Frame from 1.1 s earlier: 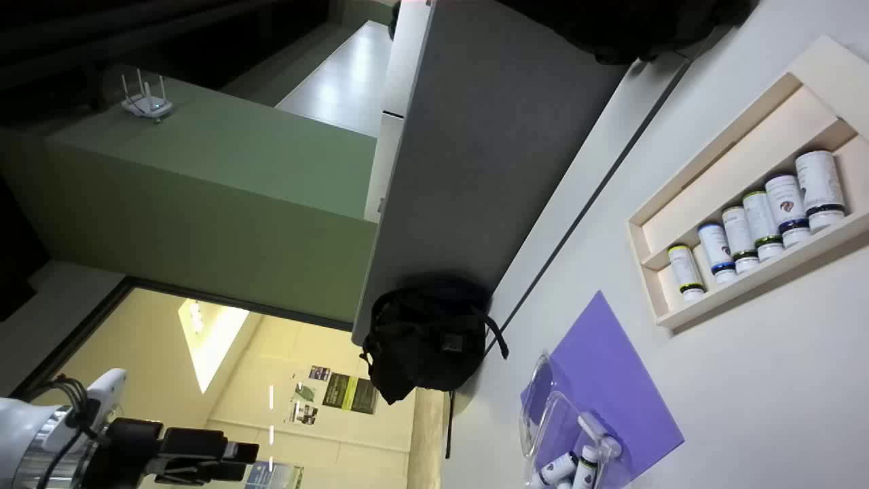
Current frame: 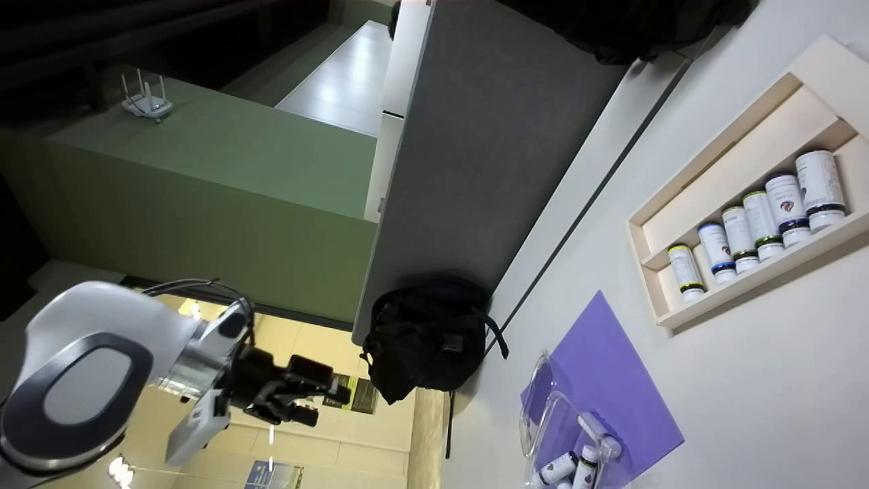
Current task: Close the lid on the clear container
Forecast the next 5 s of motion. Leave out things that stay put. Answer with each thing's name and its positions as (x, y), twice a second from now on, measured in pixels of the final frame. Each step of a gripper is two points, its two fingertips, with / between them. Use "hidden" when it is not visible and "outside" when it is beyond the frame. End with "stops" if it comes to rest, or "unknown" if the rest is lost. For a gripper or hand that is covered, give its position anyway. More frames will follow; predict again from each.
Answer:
gripper: (344, 397)/(314, 419) (438, 347)/(404, 363) (450, 336)/(416, 352) (459, 321)/(425, 337) (495, 307)/(459, 320) (517, 315)/(480, 326) (536, 321)/(497, 331) (559, 338)/(516, 347) (567, 351)/(523, 360) (550, 358)/(507, 363) (537, 369)/(492, 364)

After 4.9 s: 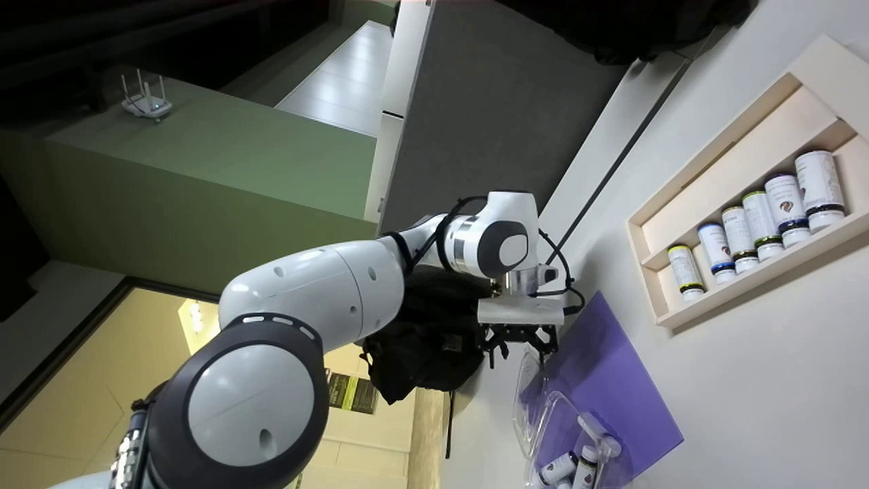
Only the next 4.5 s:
clear plastic lid: (530, 405) (511, 404) (496, 410) (499, 420) (500, 433) (487, 432) (486, 432) (486, 438) (498, 446) (566, 455)
gripper: (540, 369)/(495, 367) (524, 366)/(478, 355) (507, 374)/(462, 359) (510, 386)/(465, 372) (507, 395)/(462, 389) (488, 381)/(443, 379) (479, 379)/(433, 375) (465, 395)/(417, 386) (470, 408)/(421, 394) (480, 434)/(430, 414)

